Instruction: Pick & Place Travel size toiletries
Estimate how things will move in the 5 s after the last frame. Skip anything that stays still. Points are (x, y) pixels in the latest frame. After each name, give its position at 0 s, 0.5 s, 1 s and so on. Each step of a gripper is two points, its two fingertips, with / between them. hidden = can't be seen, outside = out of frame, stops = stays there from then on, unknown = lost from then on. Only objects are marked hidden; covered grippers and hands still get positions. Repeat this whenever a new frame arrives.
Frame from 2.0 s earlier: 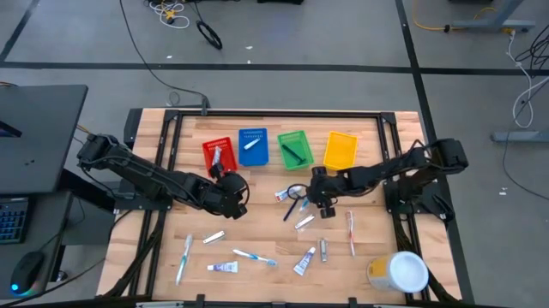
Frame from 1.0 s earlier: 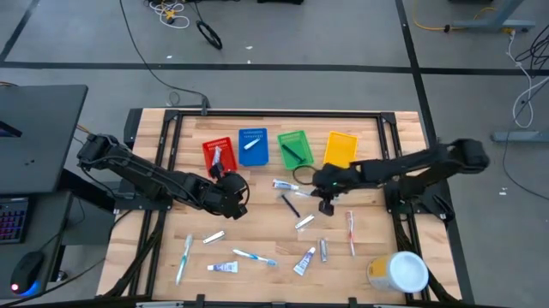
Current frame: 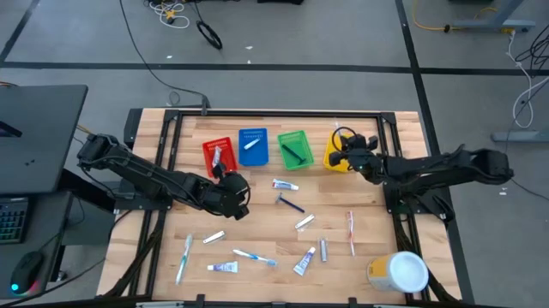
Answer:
robot's left gripper: (247, 182)/(251, 189) (249, 182)/(252, 189) (249, 182)/(252, 189) (249, 183)/(252, 189) (249, 185)/(253, 191) (252, 189)/(255, 195) (246, 225)/(247, 232) (227, 256)/(228, 264) (217, 261)/(217, 274) (214, 263)/(213, 276) (213, 263)/(212, 275)
robot's right gripper: (341, 137)/(341, 137) (340, 145)/(341, 144) (337, 144)/(339, 143) (324, 140)/(328, 138) (306, 170)/(306, 166) (307, 198)/(307, 193) stops

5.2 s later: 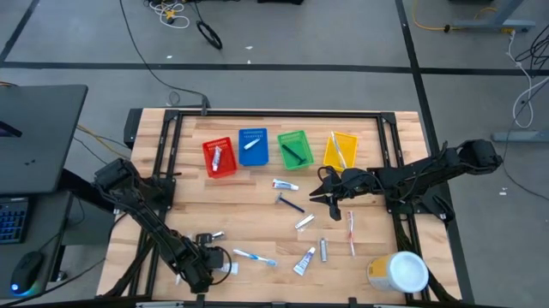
white and purple toothpaste tube: (223, 268) (233, 256) (238, 241) (241, 192) hidden hidden hidden (227, 160) stops
blue and white toothbrush: (255, 257) (260, 249) (263, 245) stops
robot's left gripper: (213, 264)/(212, 272) (221, 259)/(221, 264) (227, 239)/(228, 243) (227, 192)/(228, 196) (215, 162)/(217, 165) (214, 164)/(217, 167) (215, 162)/(222, 168) (225, 158)/(230, 165) (222, 184)/(225, 194) (223, 215)/(226, 222) (221, 231)/(223, 238)
robot's right gripper: (310, 200)/(310, 196) (310, 200)/(310, 195) (310, 199)/(309, 194) (309, 198)/(309, 193) (309, 198)/(309, 193) (309, 198)/(309, 194) (309, 194)/(309, 190) (308, 192)/(309, 187) (307, 192)/(309, 185) (307, 198)/(308, 190) (308, 198)/(308, 190)

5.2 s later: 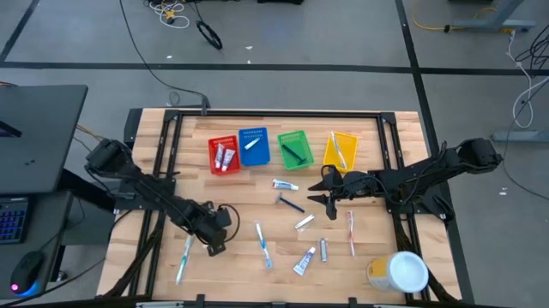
robot's left gripper: (221, 229)/(223, 238) (217, 234)/(219, 243) (218, 234)/(219, 238) (243, 203)/(245, 206) (269, 155)/(271, 158) (258, 137)/(260, 140) (256, 138)/(258, 141) (257, 138)/(259, 141) (261, 141)/(262, 143) (255, 143)/(258, 147) (257, 138)/(262, 145)
robot's right gripper: (308, 198)/(308, 190) (308, 198)/(309, 190) (308, 198)/(309, 190) (308, 198)/(308, 190) (308, 198)/(308, 189) (308, 198)/(308, 189) (306, 192)/(307, 184) (304, 191)/(305, 183) (302, 185)/(303, 177) (303, 186)/(304, 177) (304, 189)/(305, 181)

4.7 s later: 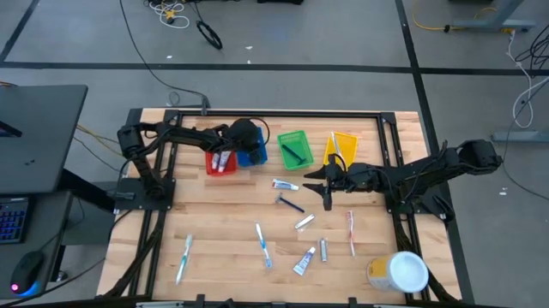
dark blue razor: (290, 204) (290, 204) (290, 204) (290, 204) (290, 204) (292, 189) (295, 165) (298, 147) stops
robot's left gripper: (258, 139)/(261, 144) (265, 137)/(270, 143) (273, 142)/(276, 149) (277, 186)/(277, 192) (274, 196)/(275, 202) stops
robot's right gripper: (303, 184)/(304, 176) (303, 191)/(304, 181) (301, 192)/(302, 183) (294, 204)/(295, 195) (293, 208)/(294, 203) (290, 204)/(291, 203) (297, 149)/(298, 148) (295, 148)/(297, 146) (291, 153)/(294, 148) (298, 188)/(299, 183) (330, 207)/(333, 202)

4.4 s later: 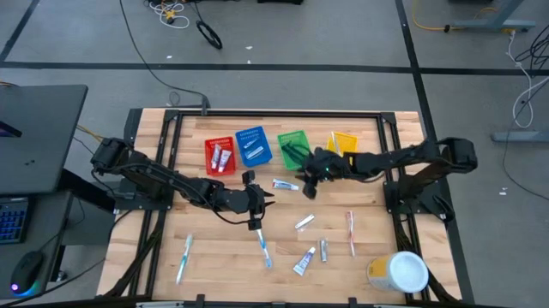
pink and white toothbrush: (351, 234) (351, 234) (351, 234) (351, 234) (350, 236) (350, 237) (350, 237) (343, 218) (337, 170) (337, 147) (337, 147)
robot's right gripper: (295, 177)/(297, 171) (324, 206)/(327, 201) (346, 209)/(351, 206) (352, 214)/(357, 212) (345, 217)/(350, 215) (350, 234)/(355, 231) (347, 234)/(352, 231) (343, 226)/(344, 225) (335, 157)/(336, 156) (336, 137)/(337, 137) (334, 146)/(336, 145)

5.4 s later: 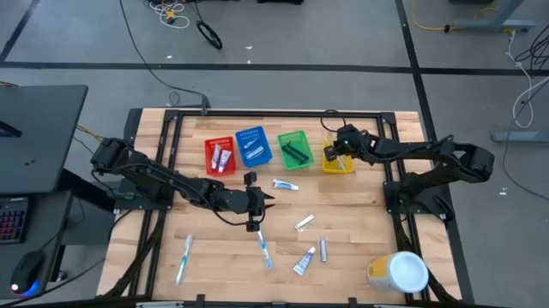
white, blue and red toothpaste tube: (286, 185) (286, 185) (286, 185) (286, 185) (286, 185) (286, 185) (286, 185) (286, 186) (287, 190) (288, 194) (289, 197)
robot's left gripper: (274, 199)/(275, 205) (274, 197)/(275, 203) (273, 202)/(274, 208) (272, 199)/(274, 204) (273, 196)/(275, 201) (277, 188)/(278, 197) (278, 185)/(279, 196) (278, 185)/(279, 196) (278, 185)/(279, 196) (273, 192)/(277, 201) (273, 191)/(279, 198)
robot's right gripper: (334, 142)/(338, 141) (314, 151)/(317, 147) (315, 217)/(313, 212) (305, 228)/(303, 222) (300, 226)/(299, 220) (298, 210)/(298, 204) (295, 194)/(296, 186) (294, 190)/(296, 183) (293, 193)/(293, 190) (293, 205)/(293, 202) (299, 200)/(300, 196)

